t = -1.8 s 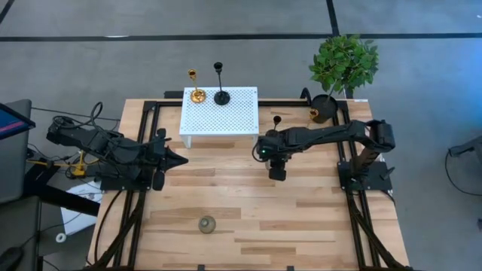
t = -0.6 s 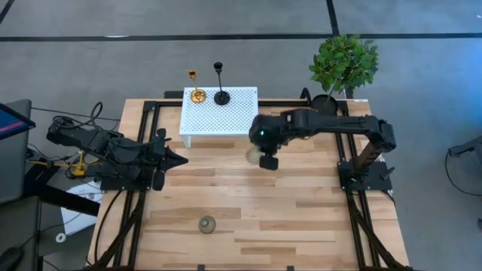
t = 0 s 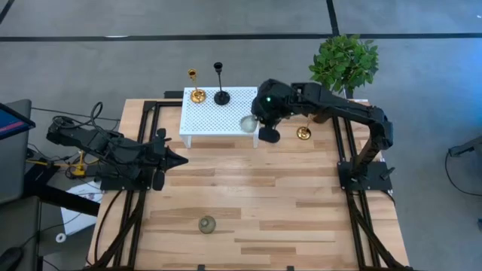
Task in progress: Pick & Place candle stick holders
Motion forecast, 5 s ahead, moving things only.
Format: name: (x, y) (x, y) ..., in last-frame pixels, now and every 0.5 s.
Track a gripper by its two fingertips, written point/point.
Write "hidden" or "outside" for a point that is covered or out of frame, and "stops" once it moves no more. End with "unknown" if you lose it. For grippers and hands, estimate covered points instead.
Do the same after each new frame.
pale green glass candle holder: (249, 123) (245, 109) (245, 103) (245, 101) (245, 99) (246, 98) (247, 97) (248, 97) (248, 98) (245, 97) (243, 97)
robot's right gripper: (256, 118)/(256, 117) (254, 103)/(254, 102) (248, 101)/(248, 101) (251, 95)/(251, 95) (248, 92)/(248, 92) (247, 93)/(248, 91) (240, 91)/(241, 88) (251, 97)/(251, 96) (255, 96)/(255, 96) (250, 90)/(250, 90) (262, 98)/(262, 98)

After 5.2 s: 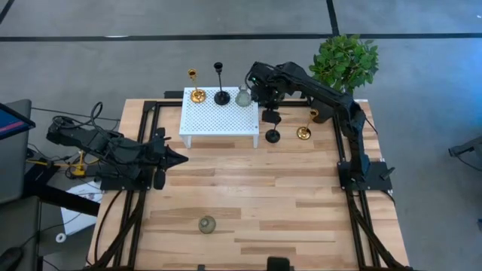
robot's right gripper: (267, 106)/(267, 106) (254, 109)/(254, 109) (272, 112)/(272, 112) (282, 130)/(282, 130) (291, 142)/(291, 142) (304, 144)/(304, 144) (310, 143)/(310, 143) (305, 144)/(305, 144) (307, 137)/(308, 137) (304, 133)/(314, 131) (301, 124)/(312, 122)

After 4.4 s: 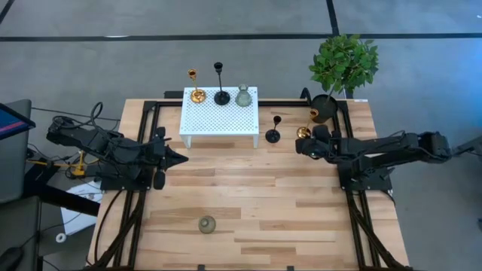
gold candlestick holder: (307, 126) (306, 126) (306, 126) (305, 125) (302, 120) (285, 115) (242, 129) (220, 136) stops
robot's left gripper: (187, 158)/(187, 159) (187, 158)/(187, 158) (187, 158)/(187, 158) (187, 158)/(187, 158) (189, 154)/(189, 154) (200, 142)/(201, 145) (203, 134)/(207, 145) (214, 133)/(218, 144) (221, 133)/(224, 141) (223, 136)/(223, 137) (222, 136)/(223, 137)
robot's right gripper: (305, 134)/(313, 132) (303, 126)/(314, 125) (304, 121)/(311, 120) (304, 121)/(305, 121) (303, 114)/(303, 114) (284, 110)/(284, 110) (239, 123)/(239, 123) (217, 133)/(217, 133) (215, 133)/(215, 133) (216, 132)/(216, 132) (217, 130)/(217, 128)

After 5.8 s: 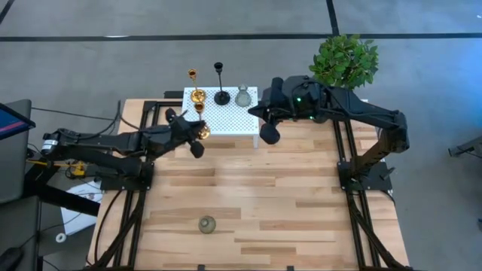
gold candlestick holder: (201, 123) (195, 116) (190, 109) (194, 107) stops
robot's left gripper: (204, 121)/(204, 121) (189, 114)/(190, 114) (195, 109)/(195, 109) (199, 107)/(199, 107) (195, 105)/(198, 107) (196, 105)/(203, 111) (190, 106)/(199, 113) (188, 122)/(195, 130) (194, 149)/(195, 153) stops
robot's right gripper: (249, 110)/(249, 110) (250, 110)/(250, 110) (251, 109)/(251, 109) (251, 108)/(251, 108) (251, 106)/(251, 106) (252, 104)/(252, 104) (252, 105)/(252, 105) (252, 105)/(252, 105) (256, 116)/(256, 116) (272, 129)/(272, 129) (279, 140)/(279, 140)

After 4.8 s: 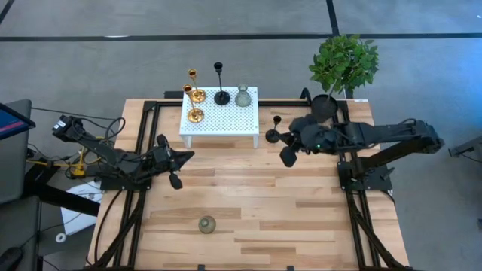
black candlestick holder: (274, 131) (274, 131) (274, 131) (274, 131) (274, 131) (274, 132) (280, 122) (267, 109) (240, 108) (223, 112) (221, 108)
robot's right gripper: (278, 136)/(278, 136) (277, 145)/(277, 145) (283, 139)/(283, 139) (273, 141)/(279, 136) (267, 134)/(274, 129) (270, 127)/(270, 127) (280, 122)/(280, 122) (271, 100)/(271, 100) (233, 104)/(233, 104) (218, 113)/(218, 113) (217, 107)/(217, 107)

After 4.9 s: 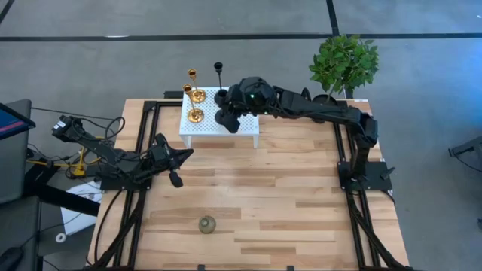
robot's right gripper: (219, 106)/(219, 106) (216, 105)/(216, 105) (217, 104)/(217, 104) (217, 105)/(217, 105) (215, 109)/(215, 109) (214, 108)/(214, 108) (214, 109)/(215, 107) (215, 110)/(217, 104) (227, 113)/(230, 104) (238, 116)/(238, 115) (237, 123)/(237, 123)

